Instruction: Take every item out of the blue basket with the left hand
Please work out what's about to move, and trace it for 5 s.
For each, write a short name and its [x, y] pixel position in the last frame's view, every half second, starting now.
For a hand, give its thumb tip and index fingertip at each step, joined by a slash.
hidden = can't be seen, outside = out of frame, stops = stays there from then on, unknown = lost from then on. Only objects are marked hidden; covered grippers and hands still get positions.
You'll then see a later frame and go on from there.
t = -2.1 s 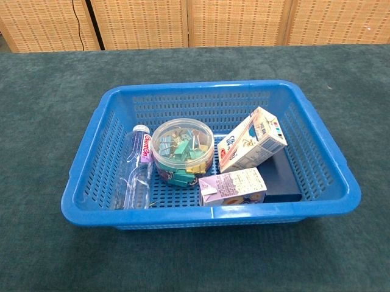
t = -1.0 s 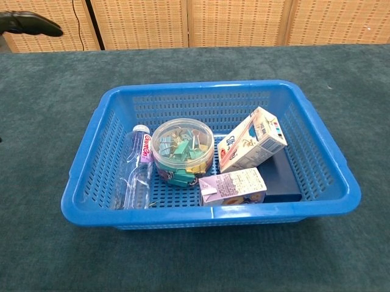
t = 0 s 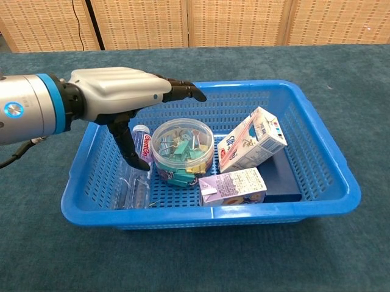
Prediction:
clear tub of binder clips: [183, 153] [183, 153] [185, 148] [166, 103] [110, 18] [74, 60] [88, 90] [91, 96] hidden [91, 96] [91, 96]
silver and black robot hand: [149, 169]/[205, 100] [163, 178]/[210, 117] [175, 173]/[214, 117] [157, 126]/[191, 78] [101, 35]/[131, 0] [72, 77]/[82, 30] [74, 86]/[96, 23] [116, 116]/[160, 37] [205, 147]/[248, 66] [247, 161]/[274, 89] [260, 164]/[279, 101]

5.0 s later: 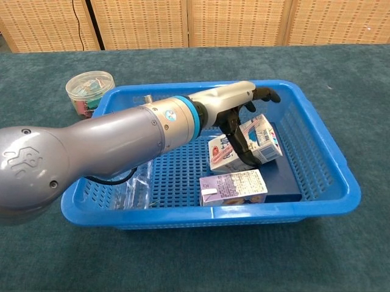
clear tub of binder clips: [91, 96] [91, 96] hidden [91, 96] [96, 94] [103, 91] stops
white milk carton: [245, 145] [242, 119] [178, 66] [48, 59] [41, 109] [65, 121] [65, 121] [65, 121] hidden [65, 121] [65, 121]
purple juice carton: [233, 193] [233, 193] [233, 193] [233, 193] [233, 193] [233, 193] [233, 193] [233, 193] [234, 192] [238, 183] [245, 161]
long dark blue box: [271, 162] [271, 162] [271, 162] [271, 162] [271, 162] [271, 162] [271, 162] [271, 162] [271, 162] [273, 162] [279, 161]
silver and black robot hand: [260, 164]/[279, 101] [262, 127]/[268, 95] [199, 71]/[204, 38] [63, 64]/[71, 33] [37, 103]/[65, 47] [74, 121]/[128, 33] [140, 160]/[209, 76] [191, 196]/[252, 119] [212, 206]/[263, 133] [224, 198]/[264, 135] [240, 173]/[263, 136]

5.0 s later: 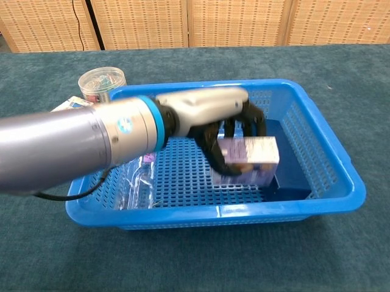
purple juice carton: [245, 161] [172, 29] [44, 58] [83, 117] [83, 166] stops
long dark blue box: [279, 161] [271, 161] [271, 161] [271, 161] [271, 161] [271, 161] [271, 161] [272, 161] [274, 162] [285, 162] [274, 163]
clear plastic water bottle: [137, 172] [137, 172] [137, 172] [137, 172] [137, 172] [137, 172] [137, 172] [154, 171] [182, 171] [195, 171] [190, 171]
blue plastic basket: [215, 153] [215, 153] [215, 153] [215, 153] [215, 153] [215, 153] [215, 153] [217, 154] [219, 155] [232, 155] [232, 155]
silver and black robot hand: [240, 173]/[263, 136] [169, 37]/[180, 0] [43, 63]/[52, 30] [61, 95]/[77, 40] [93, 81]/[113, 10] [163, 122]/[239, 38] [218, 158]/[304, 109] [228, 169]/[311, 130] [226, 175]/[308, 139] [231, 187]/[311, 156] [219, 188]/[296, 162]

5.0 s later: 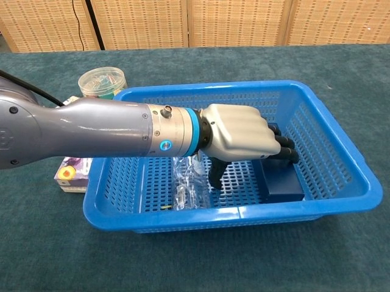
long dark blue box: [274, 163] [251, 162] [252, 162] [253, 150] [223, 93] [124, 18] [39, 86] [79, 112] [78, 117] stops
clear plastic water bottle: [190, 171] [162, 172] [158, 173] [168, 173] [173, 173] stops
blue plastic basket: [232, 155] [232, 155] [233, 155] [246, 155] [253, 156] stops
silver and black robot hand: [219, 188]/[296, 162] [197, 176]/[275, 150] [207, 180]/[286, 156] [225, 167]/[275, 144] [208, 114]/[245, 84] [120, 46]/[146, 12] [34, 100]/[58, 49] [79, 94]/[133, 17] [177, 120]/[271, 64] [187, 157]/[283, 129] [170, 163]/[261, 144]

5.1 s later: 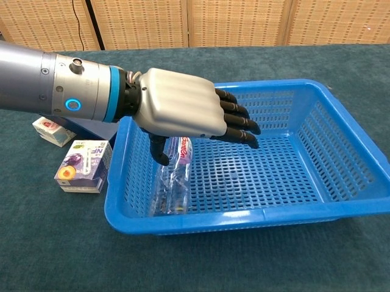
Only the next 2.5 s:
clear plastic water bottle: [173, 173] [218, 172] [230, 172] [227, 170] [228, 72] [92, 13]
silver and black robot hand: [167, 164]/[257, 147] [166, 170]/[256, 158] [178, 176]/[265, 165] [201, 171]/[256, 164] [207, 84]/[243, 66] [87, 33]/[109, 7]

